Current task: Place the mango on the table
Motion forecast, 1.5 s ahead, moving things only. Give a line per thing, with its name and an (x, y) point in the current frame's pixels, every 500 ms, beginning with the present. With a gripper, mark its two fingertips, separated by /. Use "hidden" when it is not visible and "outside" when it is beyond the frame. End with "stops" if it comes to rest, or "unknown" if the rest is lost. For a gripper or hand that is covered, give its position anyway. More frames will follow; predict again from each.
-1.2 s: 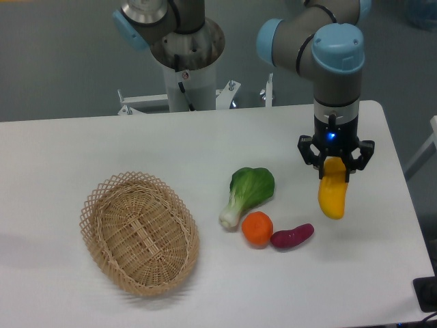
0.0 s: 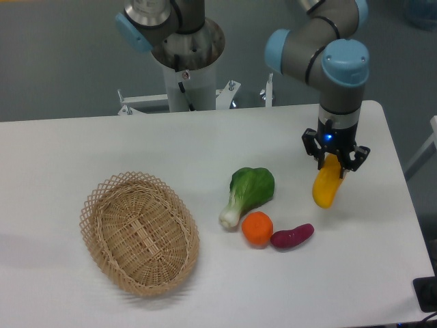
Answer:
black robot gripper: (320, 168)/(342, 177) (320, 172)/(339, 182) (313, 171)/(336, 184) (318, 167)/(356, 185)

